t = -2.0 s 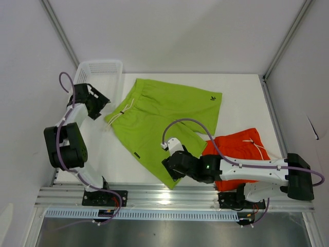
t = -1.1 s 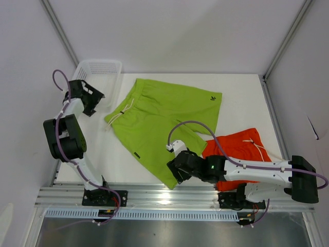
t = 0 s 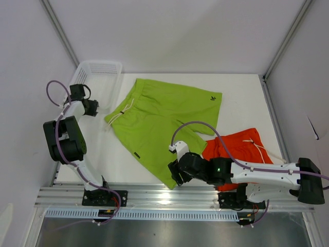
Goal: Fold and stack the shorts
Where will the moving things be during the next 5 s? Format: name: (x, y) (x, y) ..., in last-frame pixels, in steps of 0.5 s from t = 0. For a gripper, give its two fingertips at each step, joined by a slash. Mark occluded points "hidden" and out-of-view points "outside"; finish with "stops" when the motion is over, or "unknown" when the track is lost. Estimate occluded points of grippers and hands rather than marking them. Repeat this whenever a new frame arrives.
white plastic basket: (95, 86) (87, 95) (86, 91) (88, 89) stops
robot's left gripper: (97, 112)/(98, 108) (92, 118)/(92, 117) (91, 114)/(91, 113) (89, 114)/(87, 98) (91, 120)/(91, 103) (98, 128)/(103, 114) (111, 134)/(118, 123) (111, 129)/(118, 120) (111, 127)/(117, 119) (115, 122)/(116, 121) (116, 122)/(116, 122)
robot's right gripper: (172, 176)/(182, 168) (172, 177)/(182, 169) (172, 178)/(181, 170) (171, 178)/(181, 169) (170, 178)/(180, 169) (171, 181)/(181, 172) (170, 183)/(180, 173) (170, 183)/(180, 174) (171, 185)/(181, 175) (174, 188)/(184, 177) (175, 190)/(183, 179)

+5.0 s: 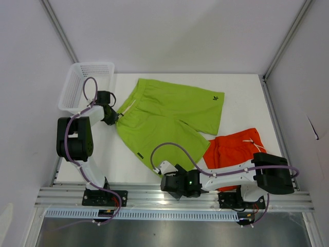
lime green shorts: (168, 123) (168, 123) (168, 125) (165, 126) (163, 126) (165, 120) (166, 115) (167, 110) (168, 109) (170, 111) (174, 119)
robot's left gripper: (116, 122)/(116, 122) (116, 122)/(116, 121) (117, 127)/(118, 127) (111, 133)/(111, 133) (107, 129)/(108, 128) (111, 117)/(111, 116) (110, 108)/(110, 107) (111, 103)/(111, 103) (117, 102)/(118, 101) (116, 113)/(116, 112) (112, 123)/(112, 122)
robot's right gripper: (175, 190)/(183, 179) (174, 185)/(178, 179) (176, 187)/(176, 187) (185, 185)/(185, 185) (196, 146)/(196, 146) (206, 116)/(206, 116) (205, 100)/(205, 100) (205, 87)/(205, 87) (208, 89)/(208, 89) (213, 98)/(213, 98) (217, 115)/(217, 115)

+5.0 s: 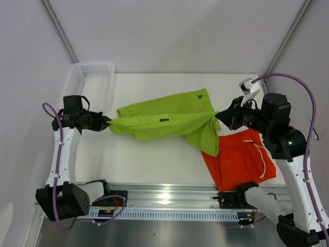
lime green shorts: (174, 118) (170, 123) (169, 117) (168, 110) (174, 100) (188, 95) (198, 94) (198, 94) (198, 94) (198, 95) (196, 99)
robot's left gripper: (112, 122)/(112, 121) (112, 126)/(112, 125) (110, 112)/(110, 111) (111, 103)/(112, 102) (125, 86)/(125, 86) (136, 77)/(136, 62) (134, 73)/(136, 58) (144, 85)/(152, 74) (145, 99)/(153, 88) (151, 96)/(156, 86) (155, 92)/(155, 92)
robot's right gripper: (217, 114)/(217, 114) (212, 108)/(212, 108) (211, 93)/(211, 93) (208, 87)/(208, 87) (215, 81)/(215, 81) (229, 81)/(229, 81) (227, 79)/(239, 86) (213, 85)/(226, 90) (189, 82)/(200, 85) (187, 86)/(198, 91) (192, 92)/(203, 96)

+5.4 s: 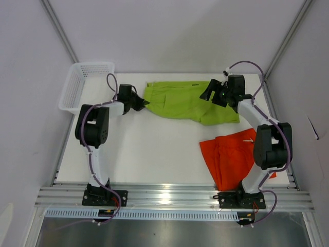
lime green shorts: (194, 101) (185, 111) (182, 110) (179, 107) (177, 103) (176, 101) stops
robot's left gripper: (148, 103)/(148, 103) (135, 111)/(135, 111) (134, 107)/(134, 107) (133, 104)/(133, 104) stops
robot's right gripper: (201, 97)/(212, 101) (216, 107)/(226, 112) (215, 108)/(222, 112) (214, 105)/(215, 106) (221, 100)/(221, 100) (216, 104)/(223, 109) (210, 111)/(215, 114) (211, 119)/(216, 122) (212, 119)/(217, 123) (215, 122)/(215, 122) (221, 120)/(221, 120)

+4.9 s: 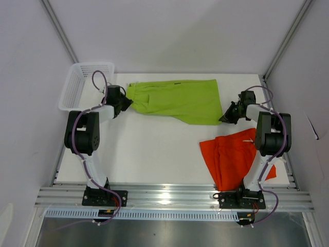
lime green shorts: (178, 100) (181, 104) (186, 113) (188, 119) stops
robot's left gripper: (131, 102)/(131, 102) (134, 108)/(134, 108) (140, 120)/(140, 120) (144, 134)/(148, 129) (142, 132)/(151, 123) (140, 129)/(150, 120) (143, 131)/(151, 122) (141, 136)/(150, 126) (145, 132)/(152, 123) (143, 126)/(148, 119) (144, 124)/(145, 123)
robot's right gripper: (220, 120)/(220, 120) (221, 113)/(227, 118) (188, 99)/(195, 101) (157, 113)/(164, 116) (159, 118)/(165, 119) (161, 120)/(167, 121) (161, 121)/(167, 121) (161, 121)/(167, 121) (160, 122)/(167, 122) stops

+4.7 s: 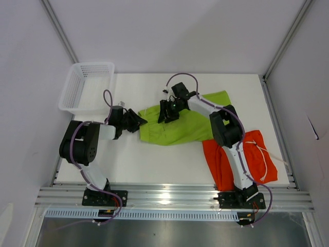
lime green shorts: (187, 120) (185, 120) (182, 120) (168, 119) (161, 124) (161, 130) (163, 131) (164, 131) (165, 131) (168, 132) (170, 134)
robot's left gripper: (143, 125)/(147, 122) (145, 124)/(145, 123) (137, 118)/(138, 118) (123, 106)/(124, 106) (125, 97)/(126, 97) (140, 102)/(141, 102) (142, 99)/(143, 99) (139, 97)/(140, 97) (143, 99)/(144, 99) (155, 102)/(156, 102) (165, 111)/(166, 111)
robot's right gripper: (159, 123)/(165, 123) (162, 124)/(170, 124) (178, 120)/(180, 120) (166, 133)/(166, 133) (144, 139)/(144, 139) (137, 141)/(138, 141) (138, 134)/(140, 135) (158, 120)/(163, 124) (189, 120)/(198, 124) (192, 130)/(199, 132) (191, 130)/(193, 131)

